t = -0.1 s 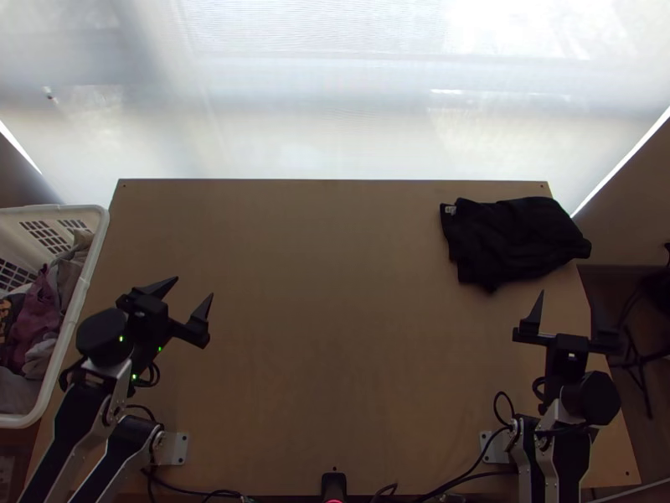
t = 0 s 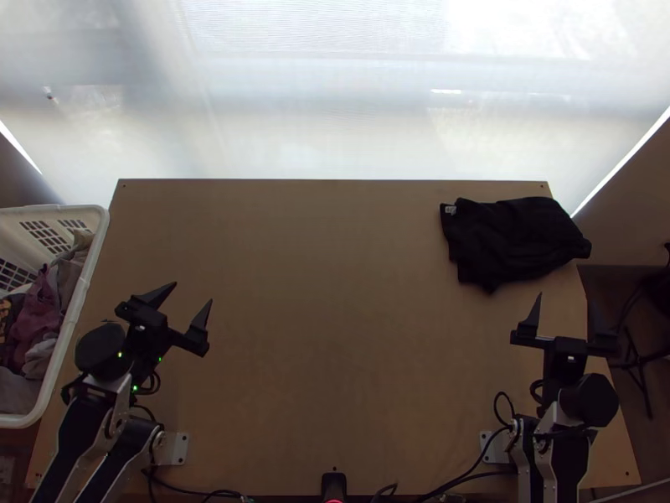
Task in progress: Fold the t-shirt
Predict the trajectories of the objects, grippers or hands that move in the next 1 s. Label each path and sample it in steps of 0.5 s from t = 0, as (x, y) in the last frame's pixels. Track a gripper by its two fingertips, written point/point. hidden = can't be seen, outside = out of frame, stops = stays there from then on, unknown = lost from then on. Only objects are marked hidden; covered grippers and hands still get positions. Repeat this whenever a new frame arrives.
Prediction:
robot's left gripper: (177, 283)/(214, 303) (176, 305)/(212, 324) (179, 310)/(214, 330)
robot's right gripper: (535, 292)/(587, 296) (508, 306)/(555, 304) (508, 311)/(554, 309)

